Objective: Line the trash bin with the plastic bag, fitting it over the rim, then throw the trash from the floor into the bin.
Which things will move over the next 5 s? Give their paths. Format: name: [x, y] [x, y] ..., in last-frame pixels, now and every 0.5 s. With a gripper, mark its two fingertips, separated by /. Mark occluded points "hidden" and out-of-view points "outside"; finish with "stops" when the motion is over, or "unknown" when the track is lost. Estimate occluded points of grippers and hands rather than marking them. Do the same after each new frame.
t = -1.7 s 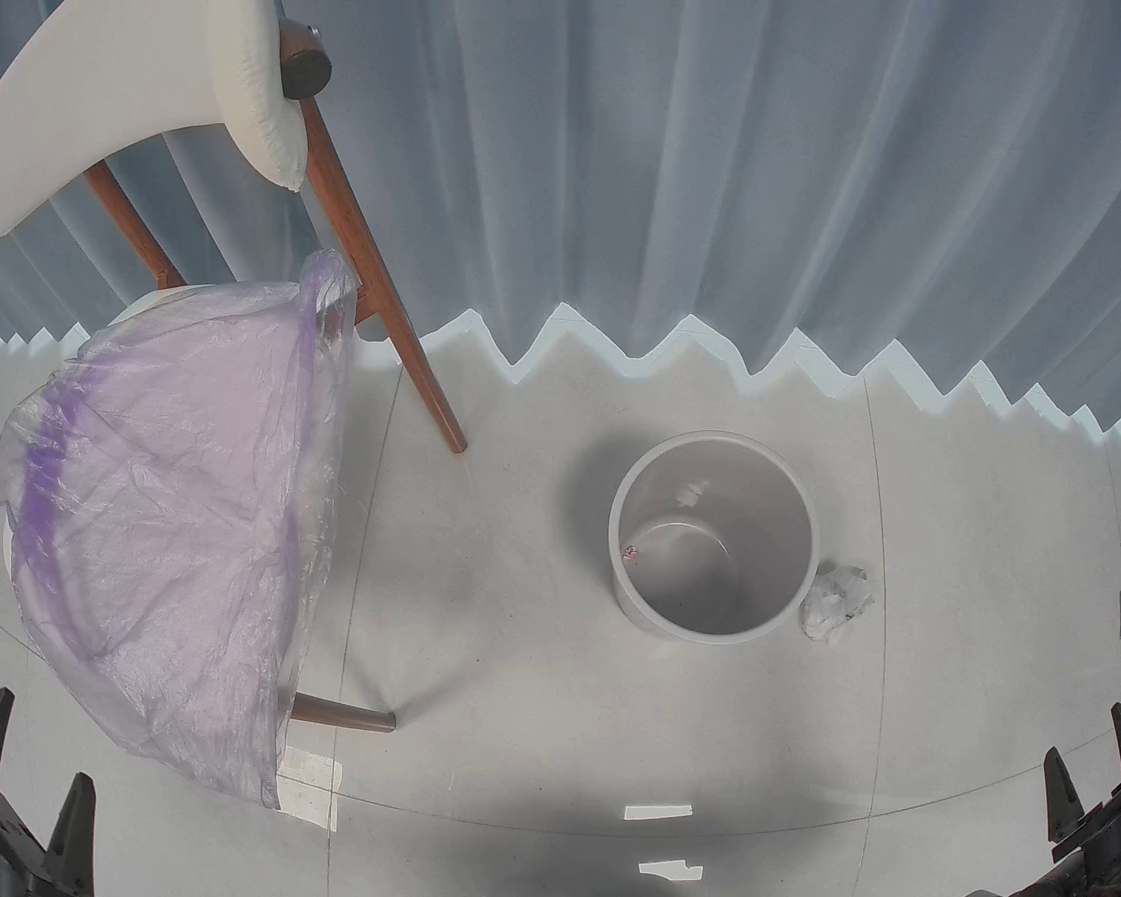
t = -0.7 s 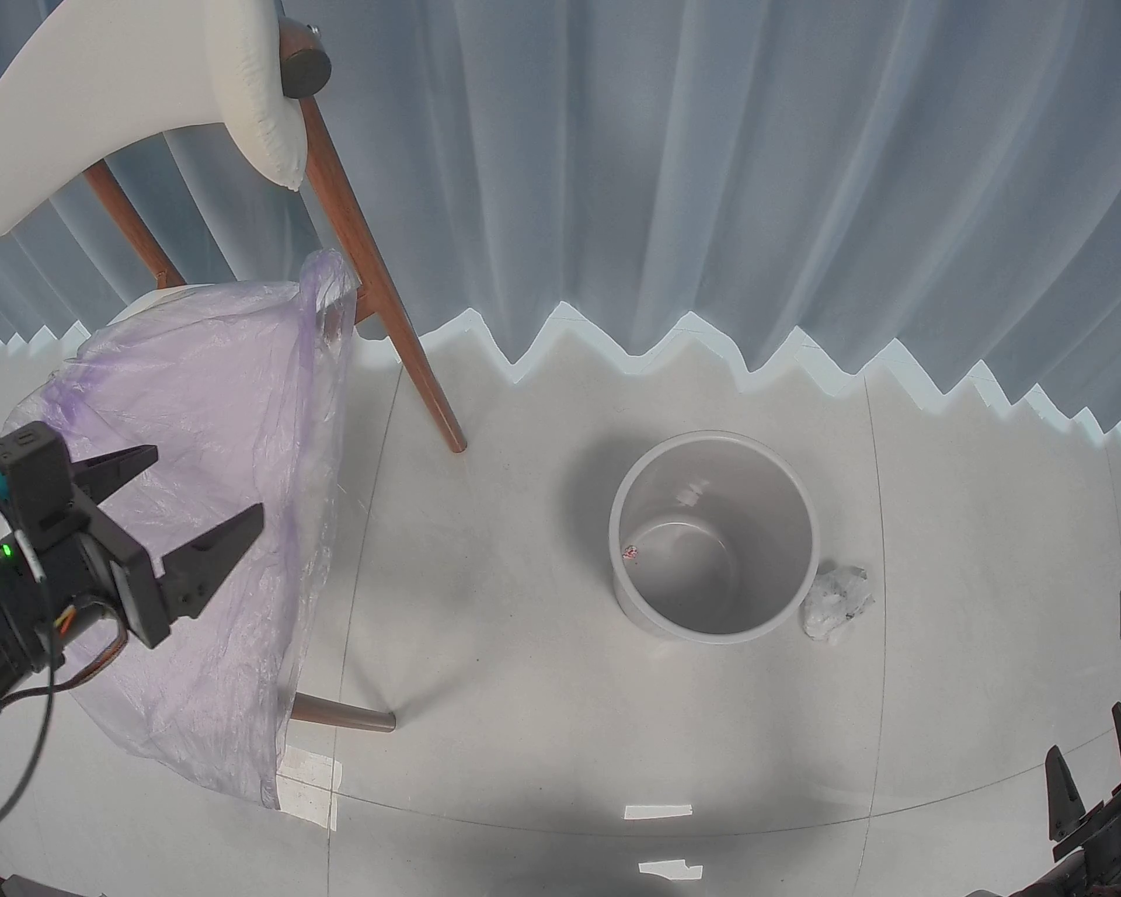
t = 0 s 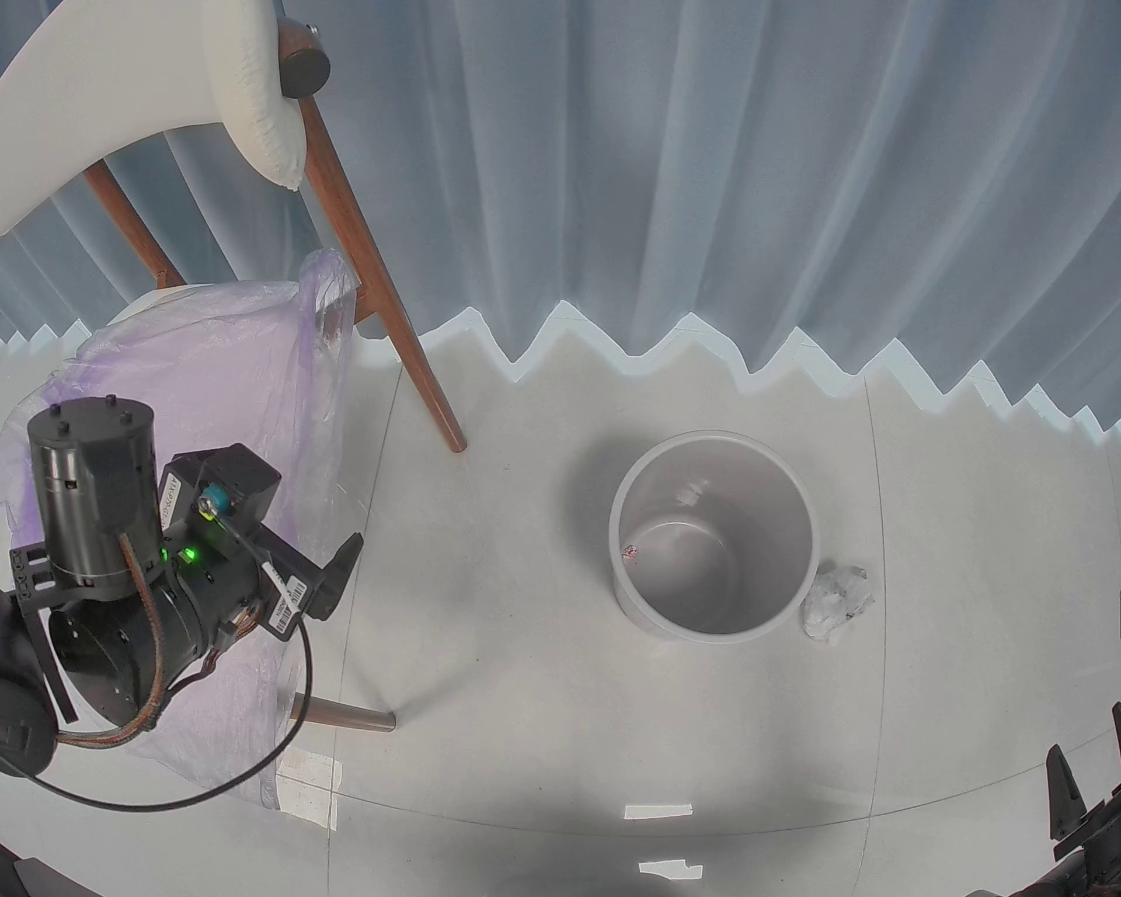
purple plastic bag: [184, 517] [181, 517] [177, 517] [206, 511] [284, 498] [361, 484] [505, 464] [666, 442] [765, 440] [769, 470] [778, 511]
robot's left gripper: [246, 458]/[352, 540] [236, 466]/[331, 546] [267, 501]/[295, 524] [266, 503]/[272, 507] [361, 513]/[367, 517] [402, 290]/[408, 291] [647, 221]/[655, 221] [772, 194]/[780, 194] [832, 203]/[840, 203] [795, 338]/[803, 340] [887, 454]/[895, 456]

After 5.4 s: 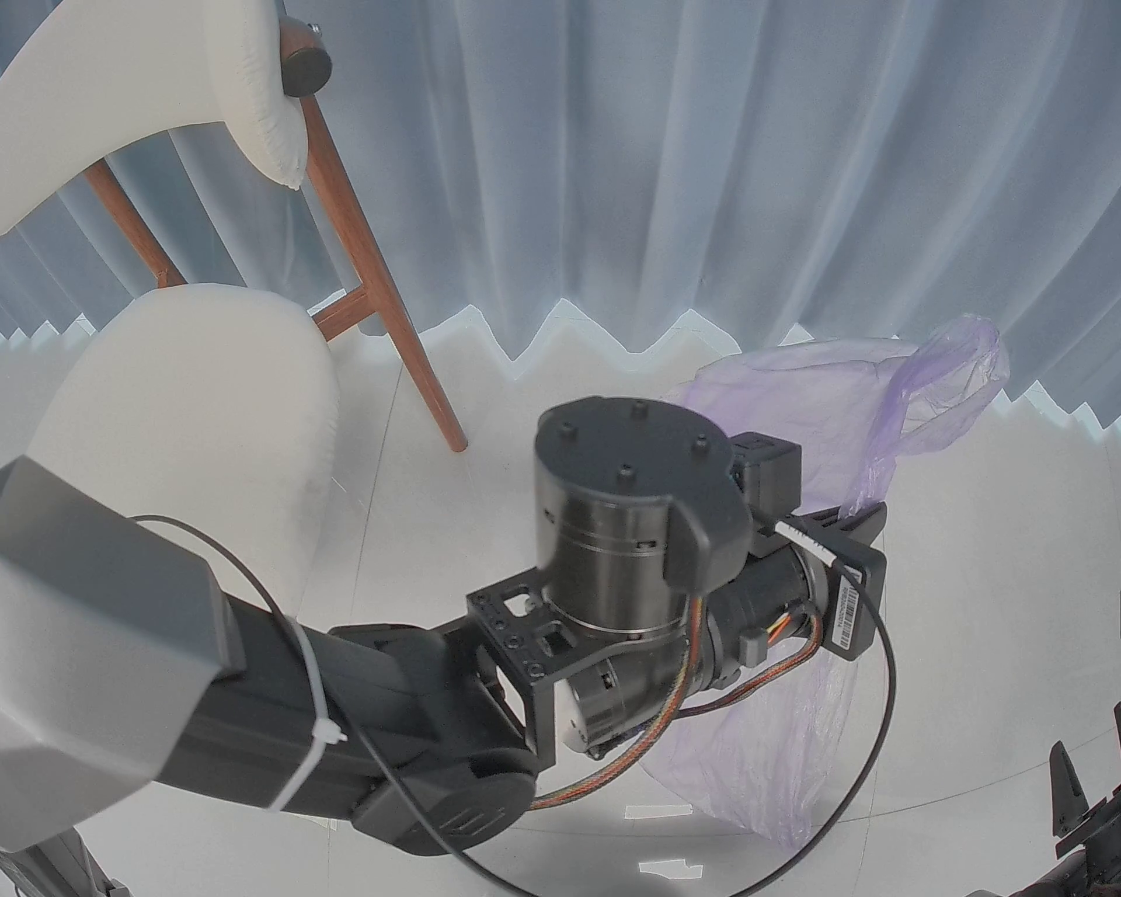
purple plastic bag: [802, 552] [808, 583] [815, 614] [820, 617] [814, 526] [767, 522] [730, 511] [717, 527] [704, 543] [704, 552] [694, 565]
robot's left gripper: [872, 508]/[880, 510] [869, 494]/[877, 496] [955, 614]/[962, 618] [886, 439]/[894, 441] [819, 370]/[826, 372] [723, 414]/[730, 415] [726, 374]/[733, 376] [765, 402]/[772, 404] [756, 442]/[763, 444] [753, 437]/[762, 439] [720, 485]/[728, 488]
robot's right gripper: [1059, 747]/[1117, 712] [1059, 747]/[1117, 712] [1059, 747]/[1117, 712] [1059, 747]/[1117, 712] [1059, 747]/[1117, 712] [1059, 747]/[1117, 712] [1059, 747]/[1117, 712] [1059, 747]/[1117, 712] [1059, 747]/[1117, 712] [1107, 675]/outside [939, 713]/[985, 672]

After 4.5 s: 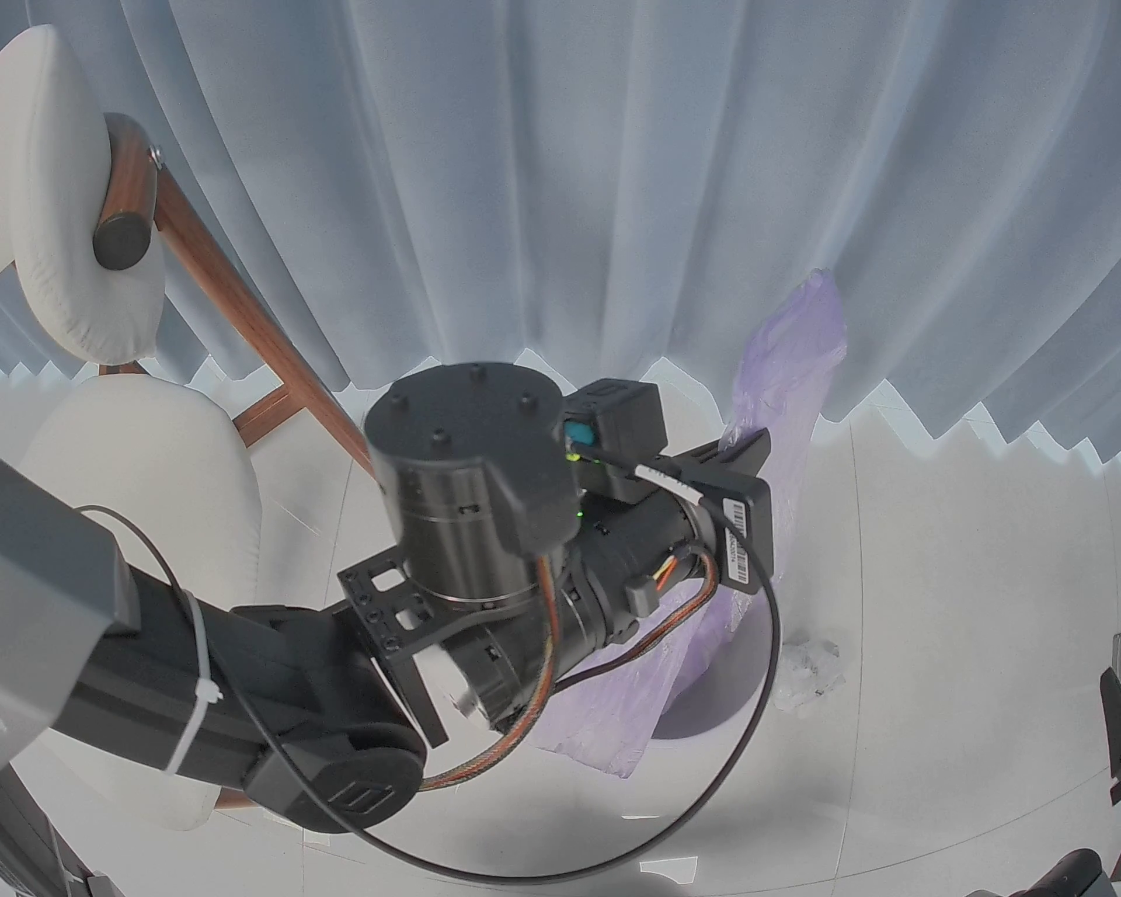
purple plastic bag: [704, 552] [694, 565] [683, 578] [680, 585] [676, 590] [666, 604] [669, 599] [675, 587] [680, 579] [684, 584] [681, 593]
robot's left gripper: [753, 437]/[762, 439] [720, 485]/[728, 488] [699, 517]/[707, 520] [691, 543]/[700, 547] [698, 534]/[706, 538] [732, 475]/[740, 478] [741, 466]/[749, 468] [742, 442]/[750, 444] [752, 429]/[760, 430] [770, 440]/[778, 441] [764, 445]/[771, 446]
robot's right gripper: [1107, 675]/outside [939, 713]/[985, 672] [852, 572]/[902, 568] [826, 443]/[830, 443] [741, 491]/[745, 490] [697, 566]/[701, 564] [684, 575]/[688, 573] [785, 634]/[789, 633] [670, 748]/[674, 745] [578, 694]/[583, 693] [646, 647]/[651, 647]

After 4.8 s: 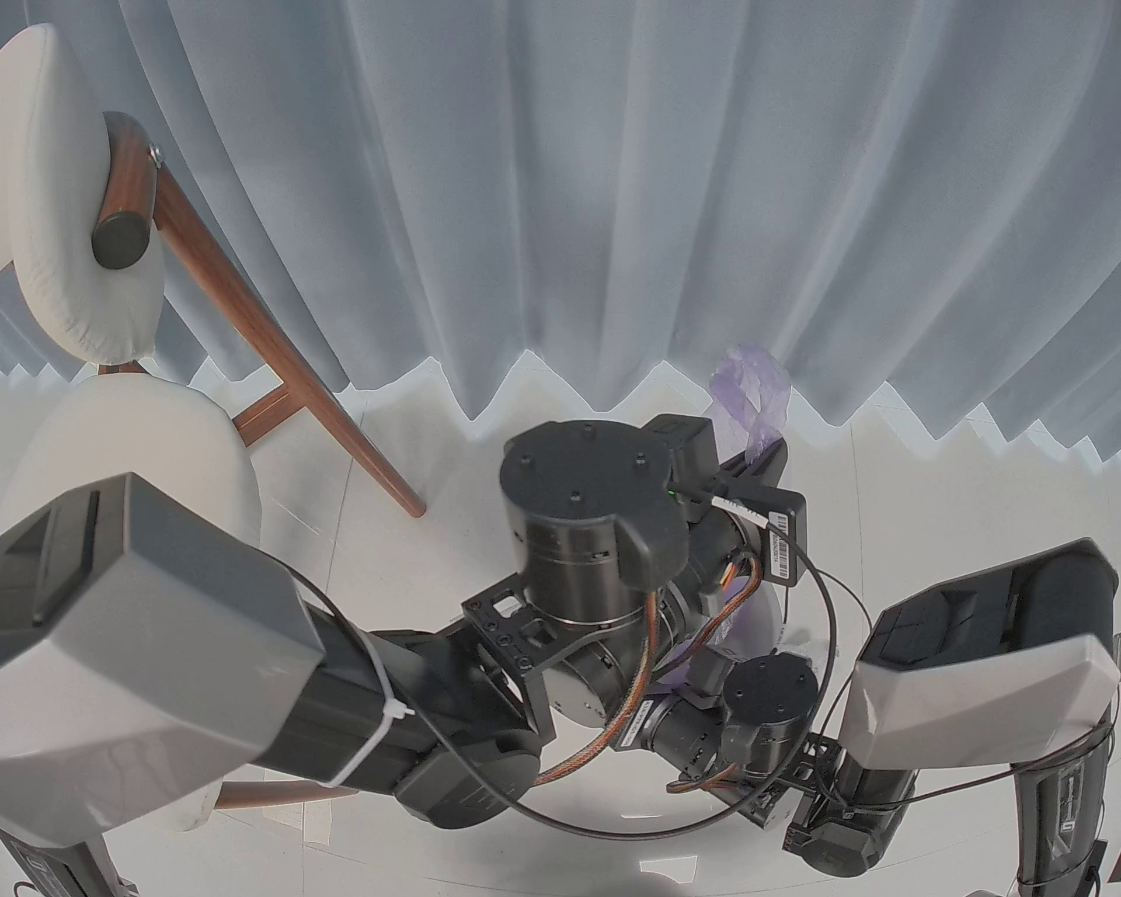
purple plastic bag: [687, 587] [672, 603] [657, 618] [645, 639] [645, 655] [645, 654] [645, 656] [646, 655] [648, 645] [657, 648] [662, 666]
robot's left gripper: [771, 445]/[779, 446] [762, 456]/[769, 457] [719, 564]/[726, 567] [690, 694]/[696, 698] [702, 707]/[708, 711] [702, 696]/[709, 700] [710, 679]/[716, 683] [738, 669]/[745, 672] [640, 642]/[762, 694] [515, 650]/[631, 713] [480, 760]/[572, 846]
robot's right gripper: [601, 669]/[606, 669] [694, 619]/[699, 620] [783, 627]/[787, 628] [848, 599]/[891, 623] [809, 614]/[866, 640] [787, 613]/[847, 639] [778, 630]/[828, 650] [766, 620]/[770, 621] [775, 597]/[779, 597] [796, 593]/[800, 593] [807, 624]/[811, 623]

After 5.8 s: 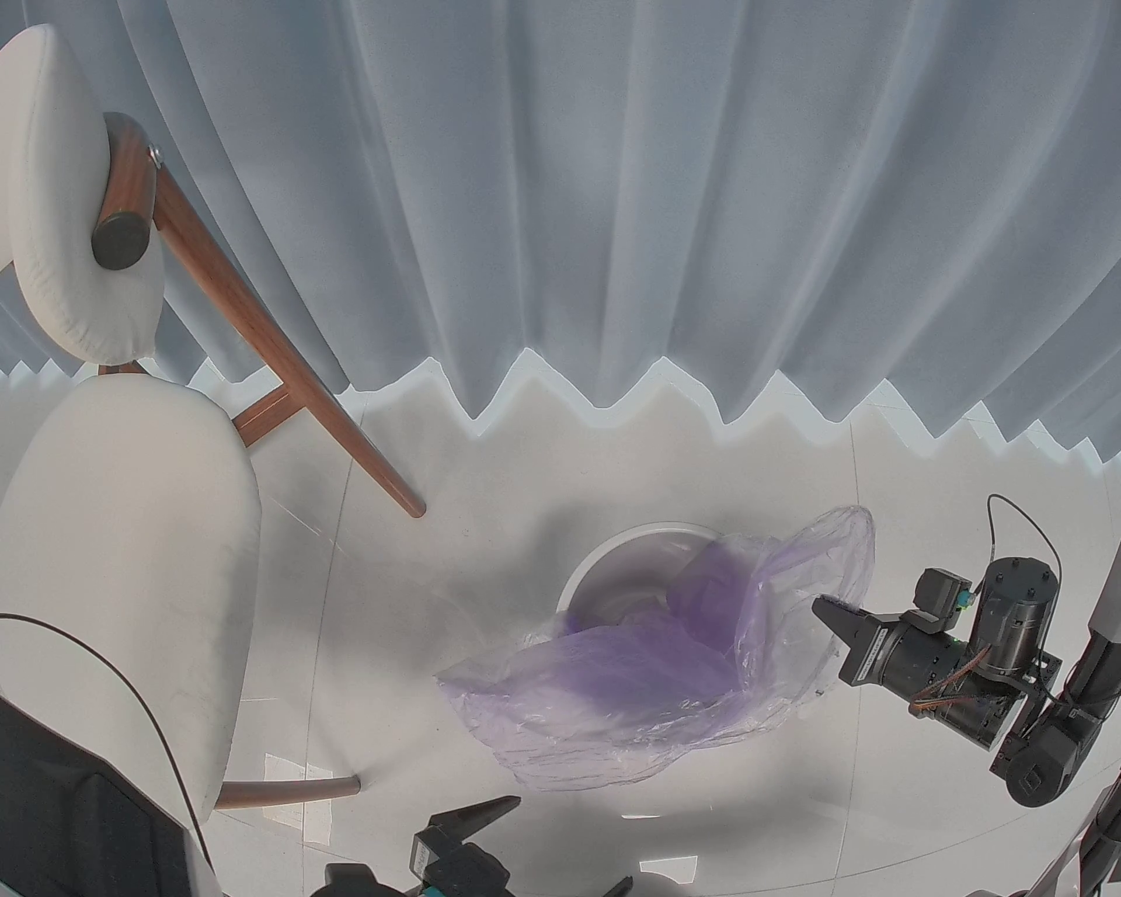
purple plastic bag: [667, 664] [666, 654] [666, 645] [668, 645] [669, 648] [662, 650] [660, 656] [678, 644] [698, 605] [735, 574] [743, 589]
robot's left gripper: [518, 802]/[624, 881] [507, 752]/[619, 815] [495, 703]/[607, 751] [475, 675]/[594, 718] [450, 650]/[573, 686] [415, 645]/[540, 682] [422, 656]/[503, 680] [521, 633]/[528, 635] [589, 587]/[597, 587] [691, 538]/[698, 536] [726, 592]/[733, 588]
robot's right gripper: [819, 609]/[822, 608] [816, 599]/[820, 599] [804, 585]/[808, 585] [806, 611]/[810, 611] [805, 648]/[809, 647] [802, 653]/[806, 653] [786, 665]/[790, 664] [784, 639]/[788, 638] [803, 585]/[806, 585] [841, 484]/[844, 484] [867, 515]/[869, 515]

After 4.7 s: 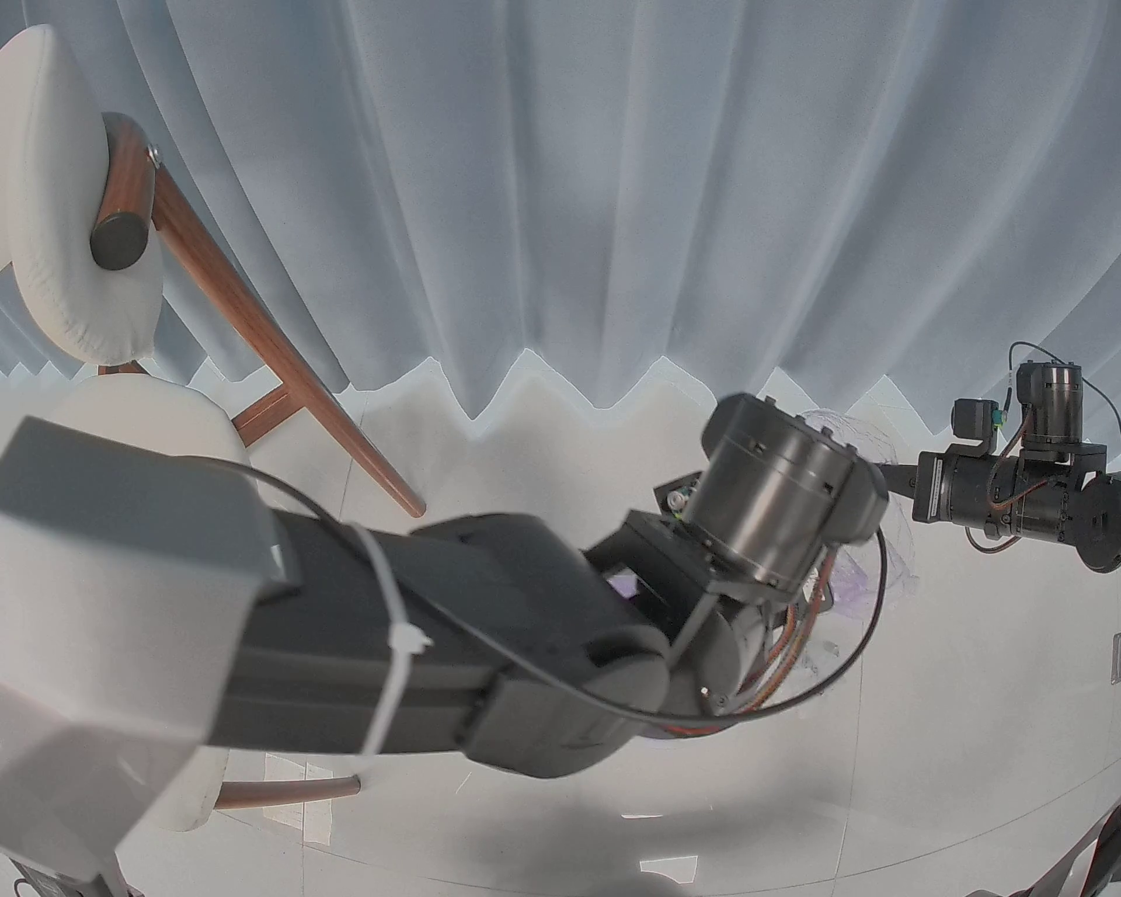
purple plastic bag: [753, 569] [728, 595] [671, 593] [656, 580] [665, 576] [666, 583] [663, 587] [663, 589] [663, 590] [670, 593] [686, 599]
robot's left gripper: [755, 569]/[762, 566] [644, 583]/[650, 579] [564, 561]/[569, 557] [527, 503]/[531, 499] [525, 544]/[529, 540] [546, 548]/[550, 543] [551, 544]/[556, 539] [543, 544]/[547, 540] [541, 545]/[545, 541] [524, 545]/[528, 541] [483, 580]/[488, 577]
robot's right gripper: [864, 478]/[866, 478] [847, 537]/[850, 537] [809, 562]/[812, 561] [805, 490]/[808, 490] [813, 499]/[829, 498] [806, 462]/[851, 489] [725, 504]/[786, 535] [670, 473]/[736, 503] [689, 490]/[693, 492] [765, 538]/[768, 539] [808, 668]/[812, 668]

